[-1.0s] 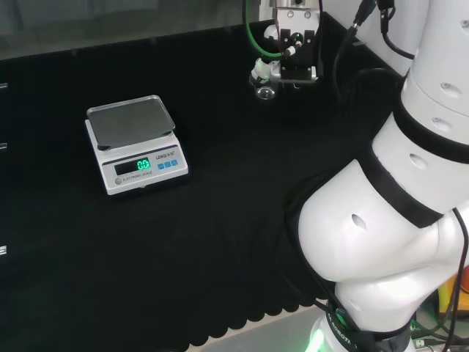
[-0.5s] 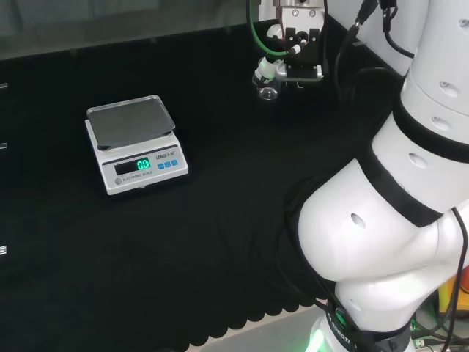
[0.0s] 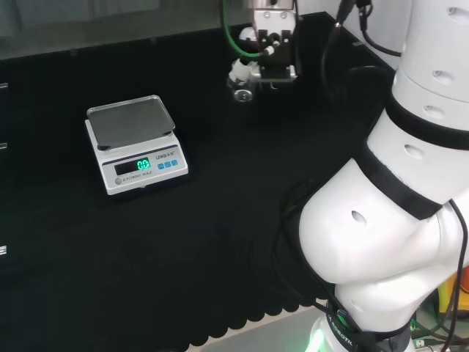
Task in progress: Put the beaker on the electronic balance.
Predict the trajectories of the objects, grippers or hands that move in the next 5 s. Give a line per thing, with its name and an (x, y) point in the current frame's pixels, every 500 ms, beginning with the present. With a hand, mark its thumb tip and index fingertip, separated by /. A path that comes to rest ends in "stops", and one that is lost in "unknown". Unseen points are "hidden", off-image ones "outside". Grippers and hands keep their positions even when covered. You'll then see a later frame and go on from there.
clear glass beaker: (243, 81) (210, 81) (183, 89) (155, 96) (149, 97) (138, 97) (137, 103) (132, 102) (128, 104) (126, 107) (124, 111)
five-fingered robot hand: (231, 84)/(254, 75) (199, 84)/(221, 75) (173, 92)/(195, 82) (146, 100)/(166, 90) (141, 101)/(160, 91) (130, 101)/(149, 91) (128, 107)/(147, 96) (123, 106)/(142, 95) (120, 108)/(138, 97) (117, 111)/(136, 100) (114, 116)/(133, 106)

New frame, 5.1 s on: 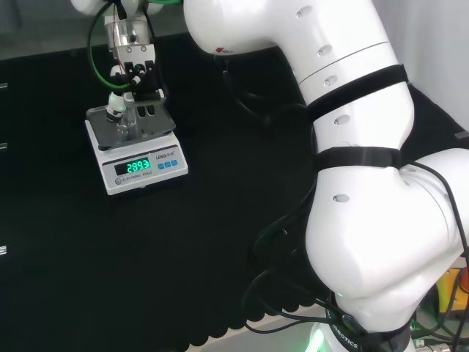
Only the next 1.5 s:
five-fingered robot hand: (113, 117)/(132, 107) (111, 116)/(132, 106) (103, 108)/(132, 98) (95, 100)/(132, 90)

